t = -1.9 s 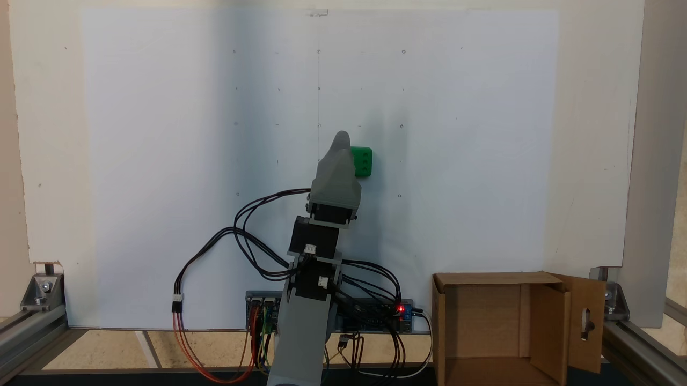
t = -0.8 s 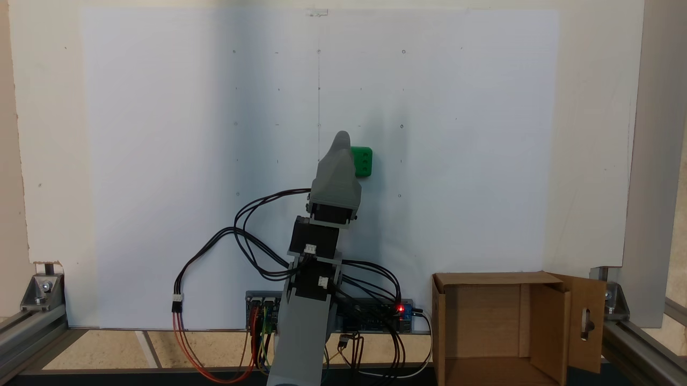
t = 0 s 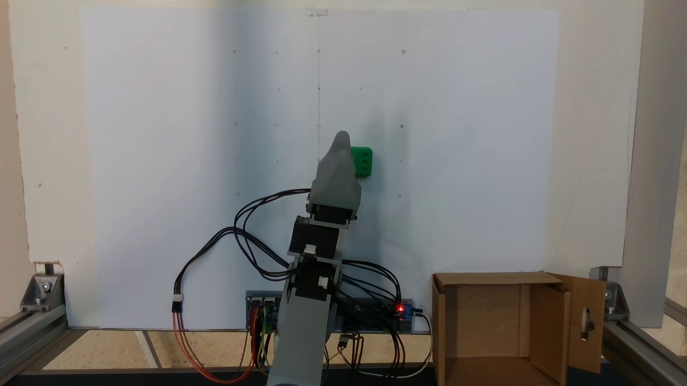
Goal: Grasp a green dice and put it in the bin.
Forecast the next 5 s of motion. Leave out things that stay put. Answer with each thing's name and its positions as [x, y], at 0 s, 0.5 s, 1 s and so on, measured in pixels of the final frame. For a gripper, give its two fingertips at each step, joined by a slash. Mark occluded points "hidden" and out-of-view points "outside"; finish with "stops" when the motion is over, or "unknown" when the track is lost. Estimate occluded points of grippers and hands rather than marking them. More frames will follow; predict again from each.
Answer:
gray robot gripper: [343, 133]/[341, 137] [343, 133]/[341, 137] [343, 133]/[341, 137] [343, 133]/[340, 137] [351, 117]/[349, 122] [338, 101]/[336, 107] [340, 150]/[338, 161] [352, 151]/[350, 183] [359, 137]/[355, 184] stops

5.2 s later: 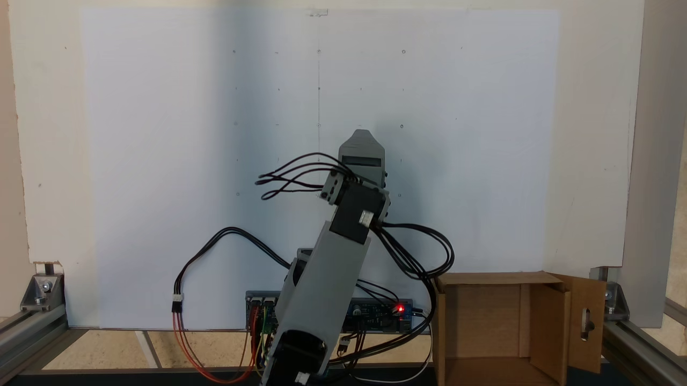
green dice: hidden hidden hidden hidden hidden hidden [415, 203] [493, 294] [510, 318] [507, 320] [506, 322]
gray robot gripper: [363, 132]/[359, 184] [363, 128]/[359, 182] [363, 132]/[359, 181] [363, 139]/[359, 180] [363, 146]/[359, 179] [384, 163]/[375, 192] [419, 187]/[401, 213] [506, 285]/[481, 305] [537, 259]/[503, 285] [551, 197]/[507, 233] [450, 132]/[420, 160]

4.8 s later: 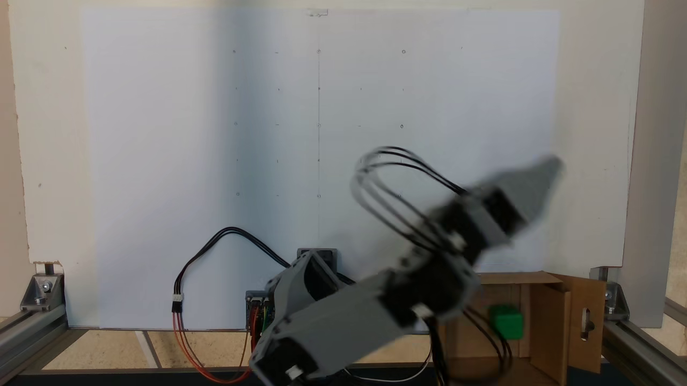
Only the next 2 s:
gray robot gripper: [559, 160]/[509, 202] [287, 90]/[288, 98] [323, 88]/[323, 94] [325, 115]/[325, 120] [330, 132]/[328, 136]

